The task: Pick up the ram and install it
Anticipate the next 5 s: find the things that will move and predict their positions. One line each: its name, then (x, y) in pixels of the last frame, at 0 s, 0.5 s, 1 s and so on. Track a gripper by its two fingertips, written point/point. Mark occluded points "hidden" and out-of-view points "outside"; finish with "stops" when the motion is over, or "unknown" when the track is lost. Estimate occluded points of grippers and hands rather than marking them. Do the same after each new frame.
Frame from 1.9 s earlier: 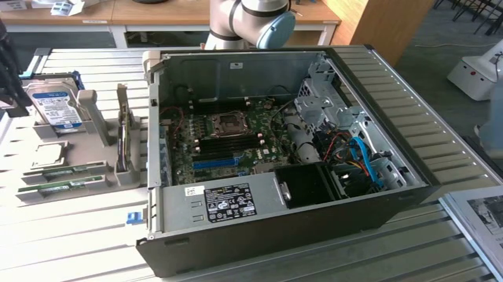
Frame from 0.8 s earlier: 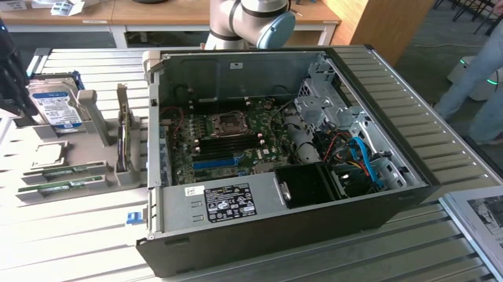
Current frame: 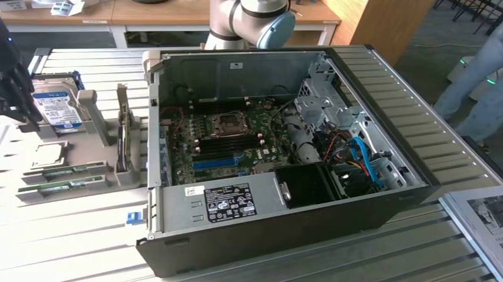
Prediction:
black robot gripper: (31, 131)/(35, 120) (33, 135)/(37, 124) (36, 139)/(40, 127) (39, 142)/(42, 130) (40, 145)/(44, 133) (41, 147)/(44, 135) (42, 148)/(45, 136) (43, 150)/(46, 138) (43, 152)/(46, 140) (42, 155)/(45, 143) (41, 158)/(44, 146)

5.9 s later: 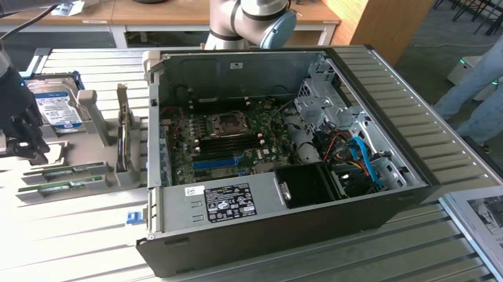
black robot gripper: (39, 164)/(42, 151) (40, 167)/(43, 155) (41, 171)/(44, 158) (42, 174)/(45, 162) (42, 176)/(46, 163) (42, 177)/(46, 164) (42, 178)/(46, 165) (42, 179)/(46, 166) (45, 179)/(48, 166) (48, 179)/(50, 166) (50, 179)/(53, 166)

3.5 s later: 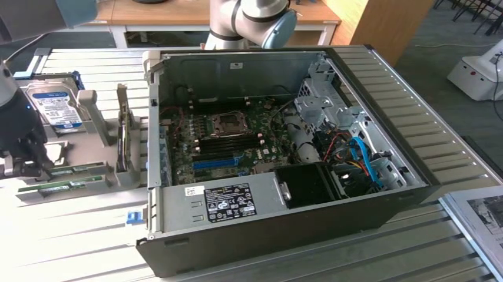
black robot gripper: (42, 179)/(46, 166) (45, 179)/(48, 166) (48, 179)/(50, 166) (50, 179)/(53, 166) (55, 178)/(57, 166) (60, 178)/(62, 165) (64, 177)/(66, 165) stops

